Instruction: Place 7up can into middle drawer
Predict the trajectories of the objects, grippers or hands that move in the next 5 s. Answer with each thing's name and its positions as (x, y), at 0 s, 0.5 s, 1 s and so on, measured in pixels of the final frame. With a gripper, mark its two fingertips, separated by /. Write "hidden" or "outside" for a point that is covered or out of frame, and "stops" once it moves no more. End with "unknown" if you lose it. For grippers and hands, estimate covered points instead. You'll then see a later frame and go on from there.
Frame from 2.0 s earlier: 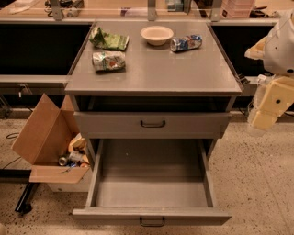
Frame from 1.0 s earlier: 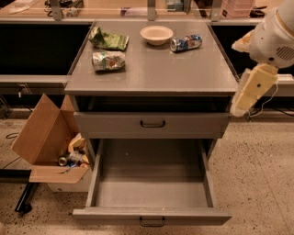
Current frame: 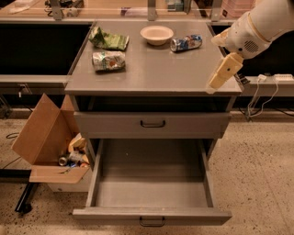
robot gripper with yellow fingers: (209, 91)/(212, 41) (189, 86)/(190, 38) (173, 81)/(173, 37) (168, 78)/(171, 39) (153, 78)/(157, 39) (132, 79)/(138, 38) (126, 79)/(132, 37) (124, 77)/(132, 36) (120, 76)/(129, 37) (116, 75)/(126, 38) (111, 73)/(123, 39)

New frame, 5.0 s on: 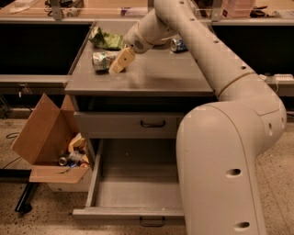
silver and green 7up can: (108, 61) (108, 61) (108, 61) (101, 62) (97, 63) (104, 54) (112, 53) (116, 62) (127, 72) (130, 81) (145, 97)
robot gripper with yellow fingers: (111, 73)/(123, 39) (108, 74)/(120, 43) (107, 75)/(116, 49) (105, 71)/(108, 56) (102, 72)/(105, 56) (110, 65)/(114, 49) (118, 66)/(123, 48) (123, 74)/(127, 56) (135, 84)/(137, 63) (138, 93)/(140, 72) (153, 108)/(152, 88)

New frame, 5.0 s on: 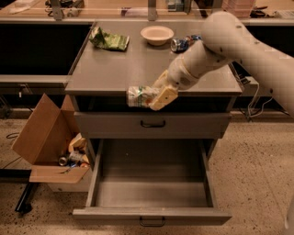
silver and green 7up can: (145, 97) (147, 98) (149, 98) (150, 96) (157, 98) (166, 106) (178, 122) (179, 128) (185, 145) (184, 156) (183, 166)
robot gripper with yellow fingers: (153, 108)/(152, 88) (155, 109)/(153, 88) (157, 109)/(155, 89) (158, 107)/(157, 85) (164, 110)/(164, 87) (174, 119)/(174, 95) (185, 134)/(185, 113) (186, 140)/(186, 119) (192, 156)/(192, 137) (191, 167)/(192, 150) (190, 176)/(191, 161)

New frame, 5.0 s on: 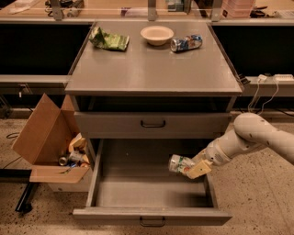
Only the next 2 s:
silver and green 7up can: (183, 166) (181, 171) (178, 184) (179, 187) (180, 188)
robot gripper with yellow fingers: (190, 176)/(191, 161) (188, 181)/(189, 165) (184, 193)/(185, 179) (185, 197)/(186, 182) (186, 198)/(187, 183)

